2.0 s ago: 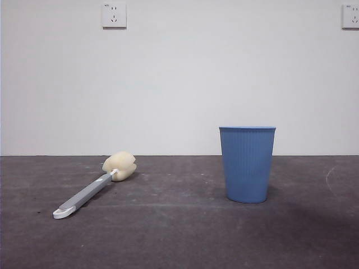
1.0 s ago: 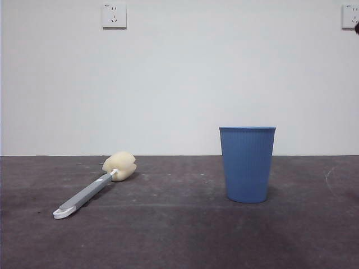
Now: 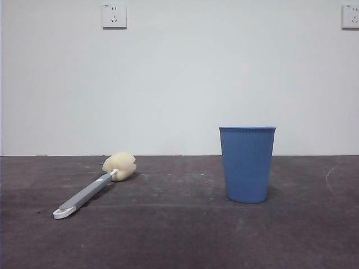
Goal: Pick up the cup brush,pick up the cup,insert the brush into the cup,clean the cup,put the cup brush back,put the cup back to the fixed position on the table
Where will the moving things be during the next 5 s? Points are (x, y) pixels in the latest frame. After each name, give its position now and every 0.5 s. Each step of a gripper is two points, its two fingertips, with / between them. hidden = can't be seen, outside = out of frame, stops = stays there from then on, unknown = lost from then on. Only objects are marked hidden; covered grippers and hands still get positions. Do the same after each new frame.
cup brush with sponge head: (99, 183) (99, 183) (99, 183) (99, 183) (99, 183) (101, 183) (108, 181) (125, 149) (90, 82) (74, 62) (74, 62)
left gripper: outside outside (46, 143)/(101, 138) (41, 190)/(100, 195) (48, 201)/(94, 207) (64, 207)/(86, 213) (63, 204)/(77, 210) (78, 160)/(94, 166) (23, 88)/(33, 91) (0, 65)/(6, 67) (0, 65)/(7, 66)
right gripper: outside outside outside outside outside outside outside outside (267, 124)/(312, 150) (246, 158)/(291, 176) (231, 174)/(273, 181)

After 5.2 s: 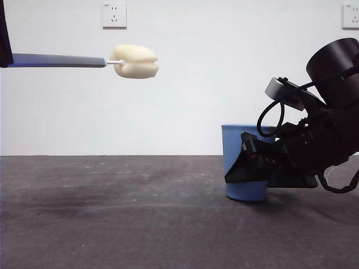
cup brush with sponge head: (74, 62) (75, 62) (82, 70) (93, 88) (110, 105) (134, 136) (134, 135) (151, 127) (144, 127) (112, 126) (122, 121)
blue ribbed cup: (248, 162) (249, 158) (279, 117) (301, 119) (284, 122) (275, 130) (275, 143) (262, 144) (249, 142) stops
left gripper: (0, 64)/(7, 66) (0, 64)/(7, 66) outside outside outside (7, 130)/(12, 134) (8, 124)/(13, 128) (41, 117)/(47, 121) (75, 117)/(82, 122) outside outside
right gripper: (225, 179)/(266, 183) (228, 180)/(266, 183) (272, 148)/(307, 141) (325, 154)/(330, 129) (318, 152)/(307, 117) (315, 150)/(296, 117) (317, 155)/(293, 120) (304, 158)/(281, 122) (292, 158)/(270, 122) stops

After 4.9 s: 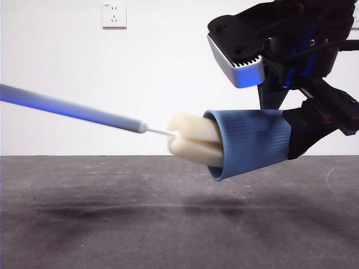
cup brush with sponge head: (110, 119) (153, 125) (149, 134) (107, 136) (71, 108) (64, 77) (89, 136) (104, 176) (103, 179) stops
blue ribbed cup: (249, 143) (247, 143) (248, 143) (247, 142) (243, 127) (234, 86) (223, 23) (225, 24) (225, 24) (218, 50) (200, 112)
left gripper: outside (51, 114)/(58, 118) (45, 131)/(52, 135) (6, 140)/(12, 145) outside outside (38, 154)/(56, 156) (63, 197)/(80, 200) (60, 203)/(85, 203) (43, 173)/(78, 172) (12, 94)/(44, 97)
right gripper: (291, 159)/(270, 122) (288, 160)/(269, 123) (289, 160)/(270, 123) (286, 161)/(268, 123) (273, 152)/(272, 119) (241, 115)/(273, 98) (210, 33)/(263, 41) (210, 33)/(263, 42) (210, 33)/(264, 42) (203, 63)/(253, 69) (188, 134)/(227, 131)

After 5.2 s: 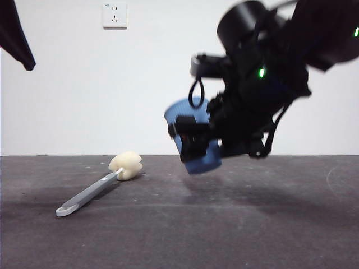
blue ribbed cup: (194, 135) (205, 151) (215, 159) stops
left gripper: (0, 64)/(31, 69) (0, 69)/(25, 74) (0, 70)/(22, 75) (0, 71)/(22, 76) (0, 73)/(24, 78) (0, 73)/(24, 77) (0, 73)/(24, 76) (0, 71)/(26, 72) outside outside outside
right gripper: (183, 160)/(218, 154) (194, 174)/(228, 170) (200, 187)/(234, 183) (207, 198)/(249, 193) (260, 101)/(308, 121) (300, 63)/(338, 88) (335, 43)/(358, 67) stops

